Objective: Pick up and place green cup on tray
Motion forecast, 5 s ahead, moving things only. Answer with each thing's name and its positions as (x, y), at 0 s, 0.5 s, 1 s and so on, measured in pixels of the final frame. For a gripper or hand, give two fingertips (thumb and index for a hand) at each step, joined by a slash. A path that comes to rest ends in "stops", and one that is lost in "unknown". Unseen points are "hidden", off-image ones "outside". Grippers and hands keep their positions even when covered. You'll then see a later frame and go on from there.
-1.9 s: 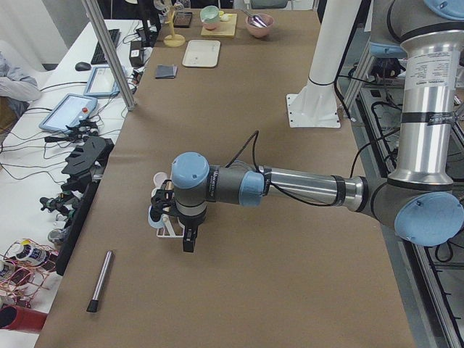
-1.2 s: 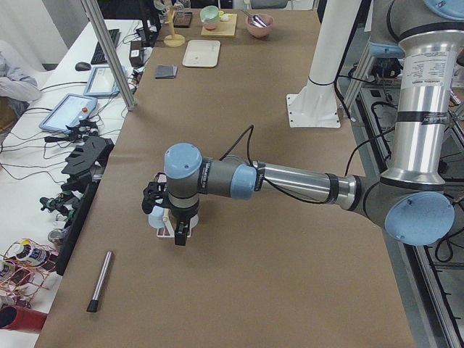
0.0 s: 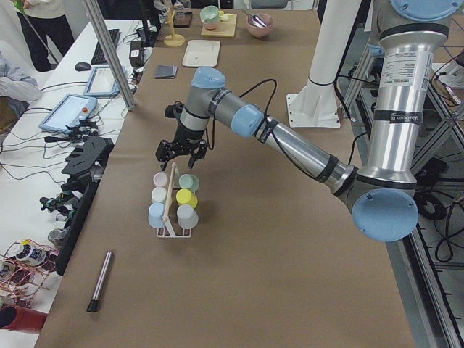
robot's left gripper: (163, 170)/(188, 168) (159, 145)/(182, 158) (175, 146)/(191, 163) (188, 154)/(202, 171) (192, 161)/(205, 178) (190, 164)/(202, 182) (188, 168)/(199, 185) (185, 173)/(195, 191) (183, 172)/(193, 189) (183, 173)/(194, 191) (183, 178)/(193, 195)
robot's right gripper: (230, 6)/outside (227, 11)/(227, 4) (214, 25)/(214, 20) (205, 36)/(205, 31) (207, 42)/(206, 36) (209, 43)/(208, 38) (209, 44)/(209, 39) (210, 44)/(210, 41) (210, 43)/(209, 42) (208, 42)/(208, 42) (205, 39)/(205, 38)

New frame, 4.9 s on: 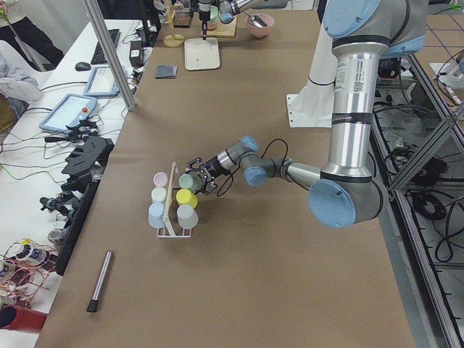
green cup: (189, 183) (189, 181) (188, 179) (187, 176) (186, 171) (184, 165) (182, 159) (184, 149) (186, 138) (190, 124) (195, 110)
cream tray: (202, 54) (199, 50) (196, 46) (196, 55) (199, 79) (205, 90) (211, 102) (212, 104) (214, 107) stops
robot's left gripper: (183, 177)/(193, 194) (182, 178)/(192, 196) (182, 178)/(189, 191) (182, 172)/(188, 186) (182, 170)/(188, 184) (181, 166)/(187, 180) (177, 157)/(183, 172) (176, 143)/(181, 159) (179, 133)/(187, 148) (180, 114)/(190, 125) (190, 104)/(201, 110)
robot's right gripper: (206, 40)/(206, 40) (204, 32)/(204, 32) (203, 27)/(203, 27) (204, 43)/(204, 42) (208, 67)/(208, 67) (214, 81)/(214, 80) (219, 86)/(219, 85) (221, 89)/(221, 89) (222, 90)/(222, 90) (222, 90)/(222, 90) (218, 87)/(219, 85)

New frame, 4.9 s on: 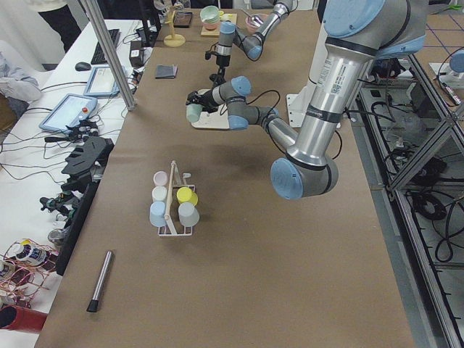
green cup: (194, 111) (201, 105) (209, 98) (214, 95) (219, 94) (217, 97) (215, 101) (215, 102) (215, 102) (213, 101) (211, 101)
person's hand: outside outside outside outside (68, 69)/(72, 64) (72, 70)/(77, 63) (76, 71)/(83, 63) (78, 70)/(86, 63) stops
robot's left gripper: (187, 104)/(198, 111) (199, 107)/(209, 109) (201, 95)/(211, 93) (207, 89)/(216, 84) (209, 90)/(217, 85) (206, 95)/(214, 90) stops
robot's right gripper: (220, 89)/(221, 87) (207, 71)/(210, 68) (201, 46)/(201, 41) (209, 35)/(206, 27) (211, 24)/(209, 16) (213, 17)/(213, 10) (220, 7)/(221, 2) (227, 6)/(228, 1) stops

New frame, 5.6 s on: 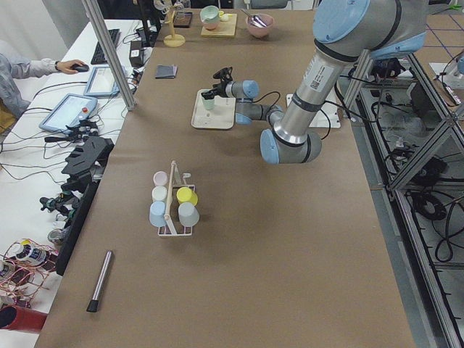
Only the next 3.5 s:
robot's left gripper: (202, 94)/(213, 87) (194, 85)/(206, 76) (169, 102)/(182, 90) (159, 155)/(168, 136) (157, 216)/(170, 195) (176, 247)/(190, 223) (189, 259)/(200, 233) (197, 261)/(205, 233)

